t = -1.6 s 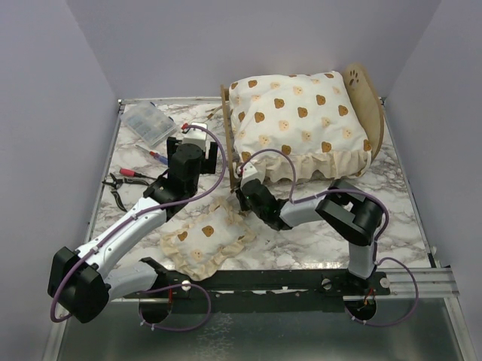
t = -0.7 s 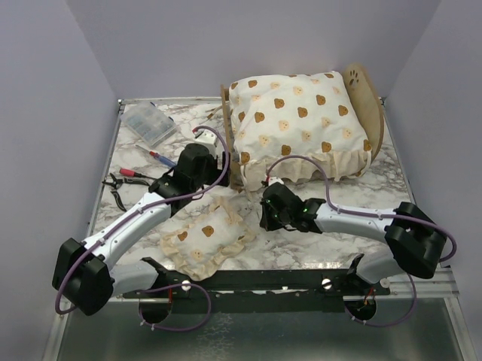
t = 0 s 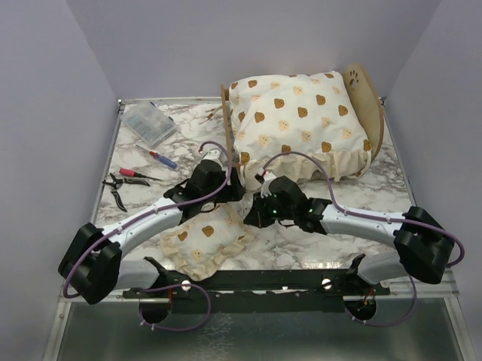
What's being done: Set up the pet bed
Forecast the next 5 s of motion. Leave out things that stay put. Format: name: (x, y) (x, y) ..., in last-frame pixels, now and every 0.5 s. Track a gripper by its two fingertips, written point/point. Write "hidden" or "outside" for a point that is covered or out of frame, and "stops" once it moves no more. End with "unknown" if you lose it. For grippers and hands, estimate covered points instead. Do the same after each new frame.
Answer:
robot's left gripper: (227, 192)/(245, 191) (248, 207)/(249, 207) (234, 210)/(234, 210) (233, 207)/(233, 207) (236, 200)/(236, 200) (233, 203)/(233, 203) (232, 200)/(232, 200) (228, 203)/(228, 203) (224, 211)/(224, 211) stops
robot's right gripper: (244, 222)/(244, 222) (240, 221)/(240, 221) (243, 194)/(246, 193) (244, 202)/(250, 200) (230, 204)/(240, 199) (220, 204)/(230, 198) (221, 200)/(221, 200) (237, 207)/(237, 207) (250, 209)/(250, 209) (261, 204)/(261, 204) (262, 207)/(265, 206)

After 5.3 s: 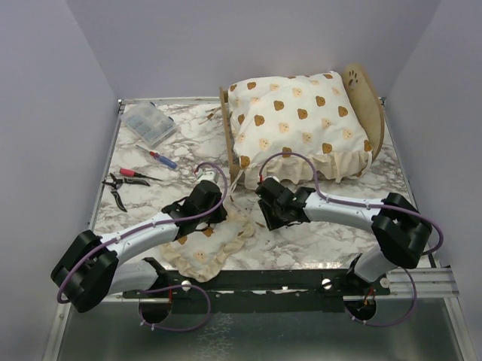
robot's left gripper: (227, 213)/(227, 213) (227, 213)/(227, 213) (224, 212)/(230, 212) (230, 189)/(241, 190) (233, 180)/(239, 179) (238, 179)/(244, 178) (238, 180)/(238, 180) (238, 174)/(238, 174) (240, 178)/(240, 178) (240, 182)/(240, 182) (234, 187)/(241, 187)
robot's right gripper: (268, 226)/(275, 223) (258, 227)/(266, 223) (272, 225)/(272, 225) (271, 218)/(271, 218) (272, 221)/(272, 221) (270, 225)/(270, 225) (269, 225)/(269, 225) (257, 208)/(257, 208) (246, 182)/(246, 182) (237, 179)/(237, 179) (232, 180)/(232, 180)

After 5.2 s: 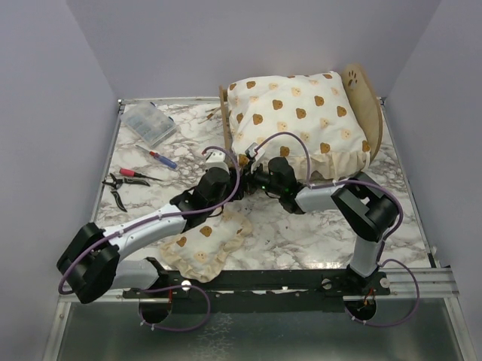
robot's left gripper: (232, 184)/(244, 184) (210, 176)/(220, 175) (218, 182)/(228, 182) (221, 183)/(231, 183) (227, 181)/(230, 181) (225, 181)/(225, 181) (226, 181)/(226, 181) (228, 184)/(228, 184) (229, 184)/(229, 184) (229, 182)/(229, 182) (222, 166)/(222, 166)
robot's right gripper: (230, 181)/(230, 181) (230, 181)/(230, 181) (228, 183)/(228, 183) (231, 185)/(231, 185) (230, 186)/(230, 186) (233, 188)/(238, 183) (226, 200)/(241, 196) (226, 206)/(238, 205) (224, 206)/(230, 206) (225, 204)/(226, 204) (232, 208)/(232, 208)

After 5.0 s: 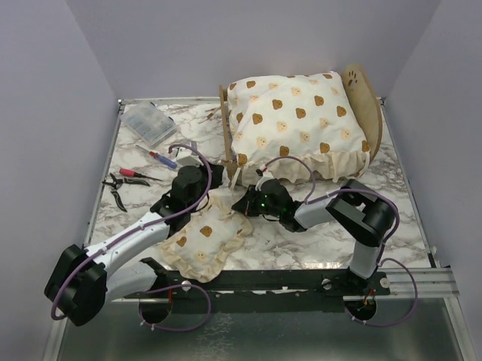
robot's left gripper: (222, 166)/(222, 166) (227, 135)/(227, 135) (216, 118)/(216, 118) (211, 112)/(211, 112) (203, 108)/(203, 108) (199, 111)/(199, 111) (205, 128)/(205, 128) (232, 205)/(232, 205) (230, 212)/(240, 211) (211, 185)/(232, 184) (216, 170)/(240, 170)
robot's right gripper: (232, 208)/(232, 208) (237, 193)/(237, 193) (240, 189)/(240, 189) (248, 181)/(248, 181) (242, 172)/(242, 172) (248, 180)/(248, 180) (250, 181)/(250, 181) (248, 184)/(248, 184) (242, 196)/(247, 195) (274, 166)/(294, 163) (306, 151)/(333, 152)

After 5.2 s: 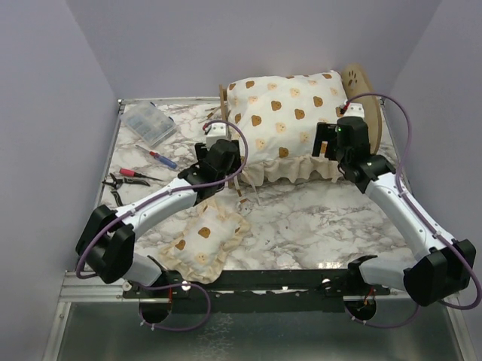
wooden pet bed frame: (300, 131) (294, 131) (261, 137) stops
large bear-print mattress cushion: (297, 127) (289, 128) (259, 137) (257, 137) (256, 137) (255, 138) (251, 136) stops
robot's left gripper: (212, 159)/(234, 158) (217, 152)/(219, 152) (181, 164)/(183, 163) (186, 139)/(203, 139) (265, 165)/(282, 171) (291, 170)/(293, 170) (270, 147)/(270, 147) (272, 146)/(272, 146) (268, 143)/(268, 143) (264, 143)/(264, 143) (261, 145)/(261, 145)
robot's right gripper: (316, 144)/(343, 146) (322, 144)/(349, 145) (324, 129)/(352, 130) (321, 146)/(348, 146) (320, 165)/(345, 166) (315, 178)/(336, 179) (312, 188)/(322, 189) (297, 178)/(305, 179) (302, 178)/(302, 178) (308, 137)/(308, 137) (311, 163)/(317, 163)

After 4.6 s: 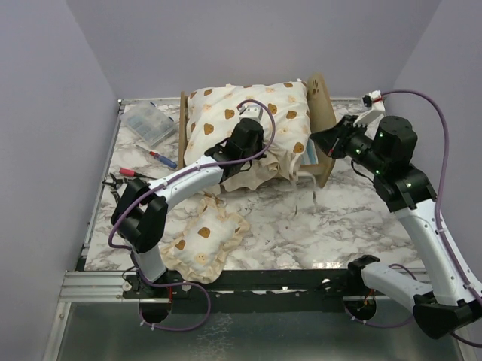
robot's left gripper: (262, 145)/(262, 145) (261, 145)/(261, 145) (261, 145)/(261, 145) (261, 144)/(261, 144) (260, 144)/(260, 144) (259, 145)/(259, 145) (262, 145)/(262, 145) (266, 143)/(266, 143) (266, 144)/(266, 144) (267, 146)/(267, 146) (275, 146)/(275, 146)
robot's right gripper: (311, 135)/(312, 135) (307, 181)/(314, 181) (301, 190)/(309, 190) (296, 181)/(305, 181) (300, 178)/(300, 178) (312, 162)/(312, 162) (324, 129)/(324, 129) (324, 128)/(324, 128) (324, 124)/(324, 124) (323, 146)/(332, 146) (321, 162)/(337, 164)

